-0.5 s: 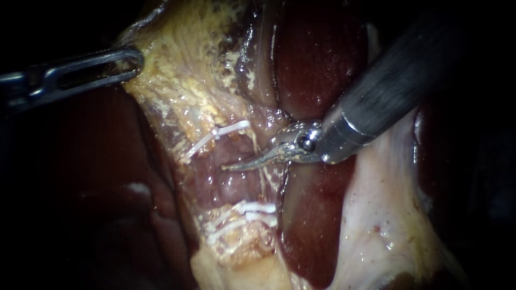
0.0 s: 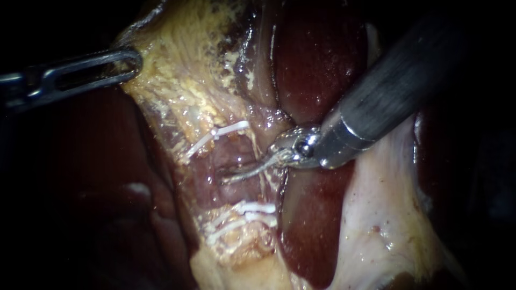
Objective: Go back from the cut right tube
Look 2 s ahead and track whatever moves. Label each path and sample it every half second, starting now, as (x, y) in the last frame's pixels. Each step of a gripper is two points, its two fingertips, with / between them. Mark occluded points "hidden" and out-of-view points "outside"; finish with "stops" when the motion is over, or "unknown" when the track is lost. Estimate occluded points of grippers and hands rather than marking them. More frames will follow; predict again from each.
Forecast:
yellowish gallbladder tissue: (202, 71) (202, 71) (206, 72) (212, 73) (215, 74)
left gripper: (141, 58)/(139, 67) (140, 59)/(139, 68) (150, 64)/(148, 73) (162, 69)/(160, 78) (169, 73)/(167, 81)
right gripper: (221, 176)/(222, 184) (236, 175)/(234, 196) (260, 163)/(261, 194) (285, 148)/(292, 188) (300, 139)/(310, 184)

